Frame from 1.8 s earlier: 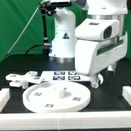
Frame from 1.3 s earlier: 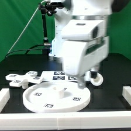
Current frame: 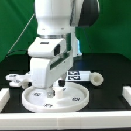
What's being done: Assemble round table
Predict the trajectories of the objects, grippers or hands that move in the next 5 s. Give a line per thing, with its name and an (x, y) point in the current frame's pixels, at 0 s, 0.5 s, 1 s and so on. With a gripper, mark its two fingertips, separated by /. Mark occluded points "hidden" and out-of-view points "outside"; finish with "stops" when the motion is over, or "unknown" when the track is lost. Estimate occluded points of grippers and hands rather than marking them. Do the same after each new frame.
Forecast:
white round tabletop: (55, 97) (55, 97) (55, 97) (55, 97) (55, 97) (60, 98) (80, 101) (92, 101) (94, 101) stops
gripper: (51, 96)/(60, 87) (52, 96)/(61, 87) (53, 94)/(62, 85) (50, 98)/(60, 89) (52, 98)/(58, 92) (57, 99)/(62, 93) (77, 103)/(81, 96) (92, 104)/(94, 97) (91, 105)/(95, 96) (88, 88)/(94, 81) (85, 80)/(94, 75)

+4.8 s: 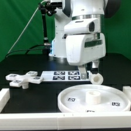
white cylindrical table leg: (96, 78) (96, 78) (96, 78) (96, 78) (96, 78) (96, 78) (96, 78) (96, 78) (96, 78) (96, 75) (96, 66)
gripper: (86, 78)/(94, 74) (83, 80)/(96, 75) (86, 78)/(105, 75) (85, 79)/(106, 77) (84, 79)/(105, 77) (85, 78)/(104, 77) (86, 77)/(106, 76) (87, 81)/(106, 81) (87, 81)/(106, 81) (91, 81)/(102, 81) (88, 68)/(101, 66)

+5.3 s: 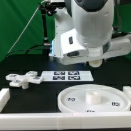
white cylindrical table leg: (96, 61) (96, 55) (94, 54) (91, 59) (89, 65) (89, 71) (92, 75) (93, 78) (94, 81) (93, 82) (92, 82)
gripper: (89, 64)/(101, 62) (86, 65)/(100, 62) (87, 58)/(101, 55) (82, 63)/(97, 60) (80, 64)/(95, 63) (82, 70)/(97, 69) (89, 73)/(104, 72) (88, 75)/(102, 74) (87, 80)/(102, 78) (86, 81)/(101, 80) (79, 75)/(103, 73)

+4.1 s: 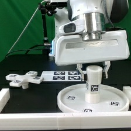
white cylindrical table leg: (94, 81) (93, 82) (92, 82) (91, 82) (91, 82) (91, 82) (91, 82) (91, 82) (90, 82) (91, 82) (92, 82)
gripper: (87, 80)/(102, 79) (83, 81)/(103, 79) (78, 71)/(102, 69) (79, 66)/(103, 64) (76, 68)/(100, 64) (79, 69)/(102, 64) (81, 74)/(103, 70) (79, 76)/(100, 72) (84, 75)/(98, 73) (84, 75)/(98, 73) (83, 75)/(98, 74)

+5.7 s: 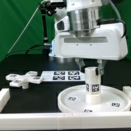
gripper: (86, 73)/(98, 75) (90, 73)/(97, 76) (96, 72)/(95, 77) (97, 72)/(93, 78) (92, 73)/(100, 77) (83, 74)/(103, 76) (80, 77)/(104, 75) (86, 78)/(108, 74) (88, 79)/(106, 73) (93, 83)/(102, 75) (97, 83)/(98, 75)

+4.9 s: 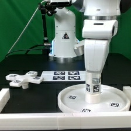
gripper: (97, 83)/(100, 75) (96, 83)/(94, 75) (95, 82)/(93, 77) (95, 82)/(96, 77) (91, 82)/(99, 78) (88, 81)/(100, 79) (86, 80)/(101, 80) (86, 79)/(100, 81) (90, 78)/(100, 82) (92, 78)/(98, 83) (94, 78)/(96, 83)

